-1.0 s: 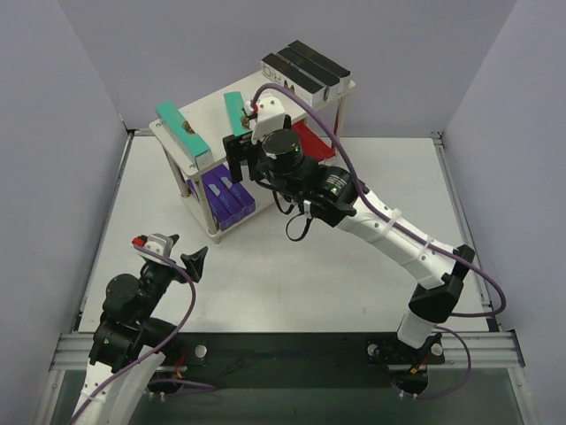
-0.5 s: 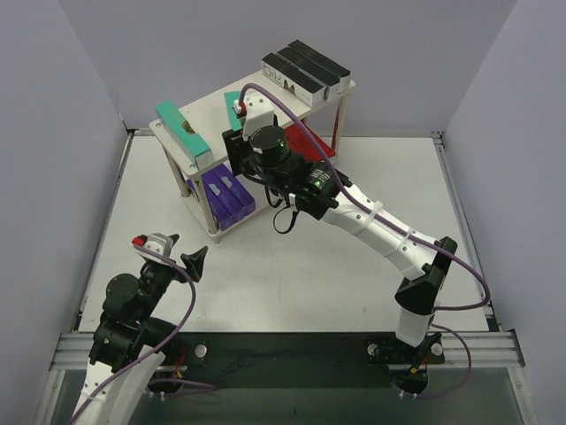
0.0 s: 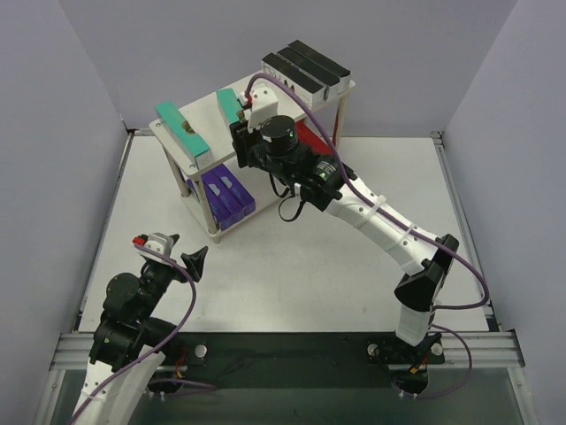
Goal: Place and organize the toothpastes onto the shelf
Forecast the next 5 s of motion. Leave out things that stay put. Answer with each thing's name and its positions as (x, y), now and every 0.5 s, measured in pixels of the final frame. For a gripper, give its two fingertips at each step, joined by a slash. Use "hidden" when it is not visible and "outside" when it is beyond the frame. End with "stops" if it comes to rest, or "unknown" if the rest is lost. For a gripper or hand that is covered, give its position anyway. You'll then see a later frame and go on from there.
teal toothpaste box: (235, 121) (220, 121) (213, 124) (213, 124) (213, 124) (212, 124) (209, 124) (205, 125) (203, 126) stops
robot's right gripper: (234, 142)/(247, 136) (219, 141)/(232, 134) (212, 144)/(227, 136) (209, 142)/(229, 132) (224, 114)/(243, 112) (216, 119)/(231, 121) (208, 119)/(217, 121) (205, 120)/(212, 121) (201, 122)/(207, 122) (199, 121)/(208, 122) (226, 123)/(251, 122)

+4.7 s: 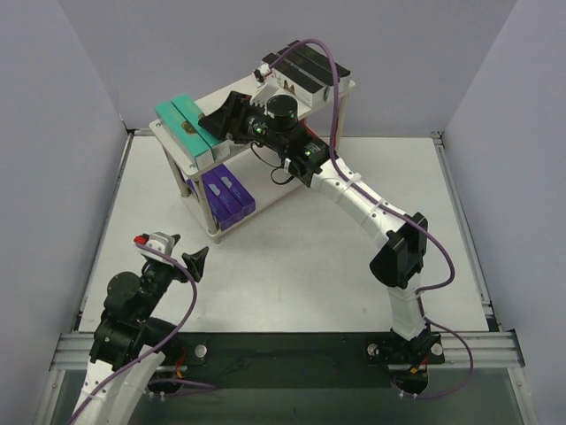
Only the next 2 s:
robot's left gripper: (179, 236)/(208, 247) (169, 236)/(200, 246) (142, 233)/(177, 240) (119, 243)/(158, 244) (105, 246)/(146, 243)
robot's right gripper: (200, 121)/(215, 122) (266, 127)/(296, 124) (373, 193)/(411, 195) (415, 236)/(453, 240) (424, 241)/(465, 243)

